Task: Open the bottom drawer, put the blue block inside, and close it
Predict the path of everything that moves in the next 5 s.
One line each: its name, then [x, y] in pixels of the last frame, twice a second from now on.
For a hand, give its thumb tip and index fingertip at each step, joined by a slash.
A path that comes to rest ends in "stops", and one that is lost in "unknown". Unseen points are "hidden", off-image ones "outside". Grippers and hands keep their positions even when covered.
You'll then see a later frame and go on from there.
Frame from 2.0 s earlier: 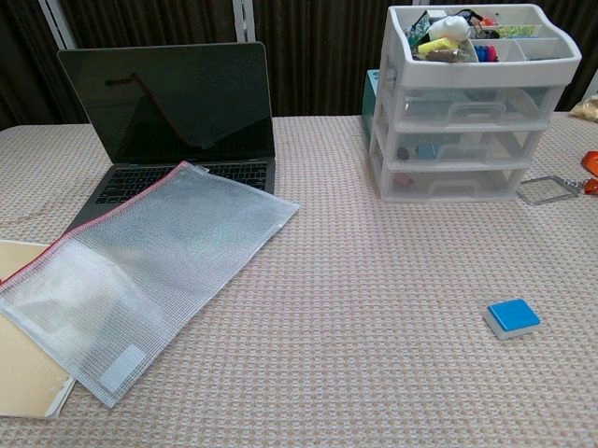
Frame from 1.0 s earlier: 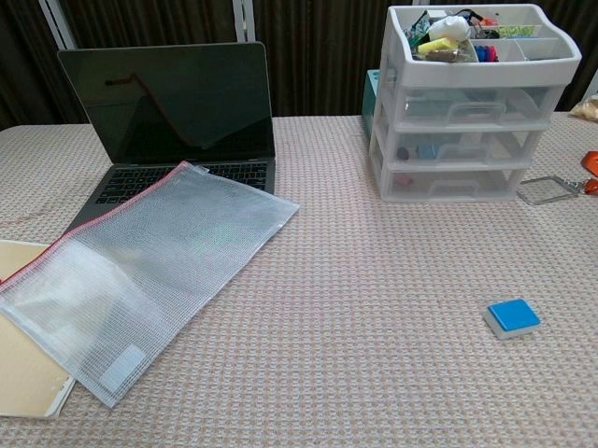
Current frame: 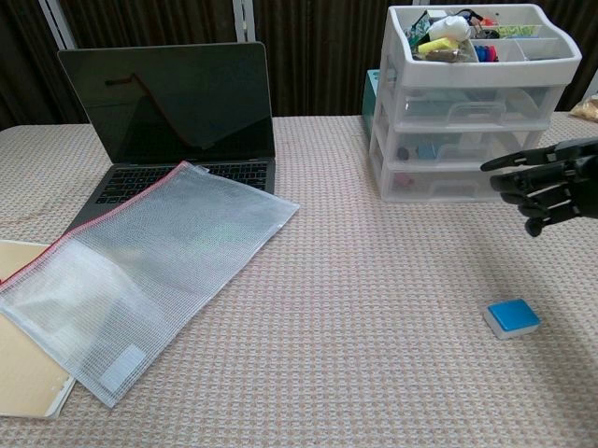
clear plastic drawer: [447, 172] [447, 172] [447, 172] [447, 172] [445, 171] [444, 170] [437, 173] [435, 182] [433, 197] [435, 207] [435, 207]
white plastic drawer organizer: [466, 105] [466, 105] [466, 105] [466, 105] [465, 104] [463, 103] [459, 105] [455, 105] [454, 108] stops
five-fingered robot hand: [492, 181]/[481, 168] [430, 187]/[422, 190] [425, 185]/[418, 189] [433, 186]/[427, 185] [432, 190]/[426, 185] [427, 188]/[428, 180] [416, 192]/[420, 188] [410, 201]/[418, 196] [410, 221]/[421, 216] [411, 241]/[424, 237] [401, 215]/[405, 214]

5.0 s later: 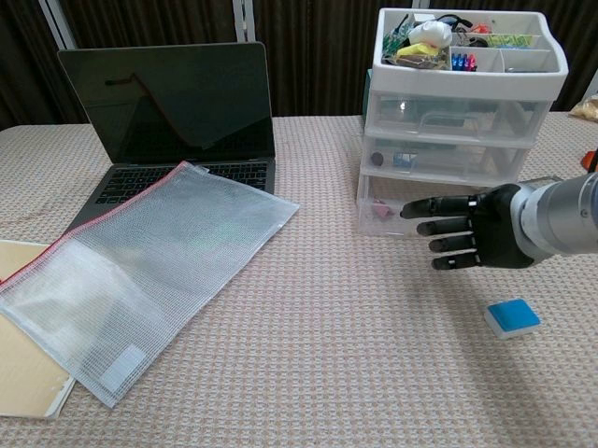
blue and white block: [512, 318] [512, 318] [512, 318] [512, 318] [512, 318] [512, 318] [512, 318] [512, 318] [515, 325] [499, 302] [482, 234]
clear plastic drawer: [435, 207] [435, 207] [435, 207] [435, 207] [433, 214] [434, 218] stops
five-fingered robot hand: [401, 215]/[405, 214] [448, 207]/[444, 178] [495, 233]/[484, 188] [483, 240]/[475, 214] [480, 249]/[471, 231] [487, 267]/[472, 207] [514, 307]/[486, 239] [524, 339]/[495, 283] [520, 341]/[506, 306] [501, 317]/[492, 284] [482, 248]/[477, 217]

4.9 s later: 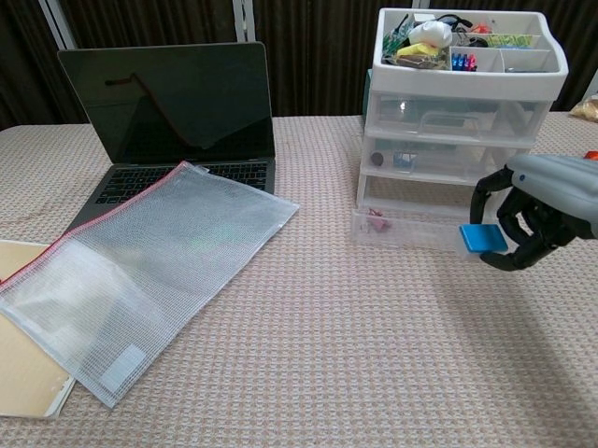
blue and white block: [481, 242] [485, 204] [462, 216] [462, 216] [462, 217] [461, 217] [461, 208] [457, 195] [455, 187] stops
clear plastic drawer: [435, 220] [435, 220] [435, 220] [435, 220] [435, 220] [435, 220] [436, 210] [435, 192] [435, 182] stops
five-fingered robot hand: [481, 256]/[476, 224] [485, 217]/[483, 189] [484, 207]/[477, 167] [480, 221]/[465, 183] [497, 270]/[432, 225] [492, 288]/[424, 252] [496, 281]/[433, 250] [505, 264]/[446, 230] [511, 254]/[453, 218] [531, 245]/[473, 202] [561, 236]/[499, 183]

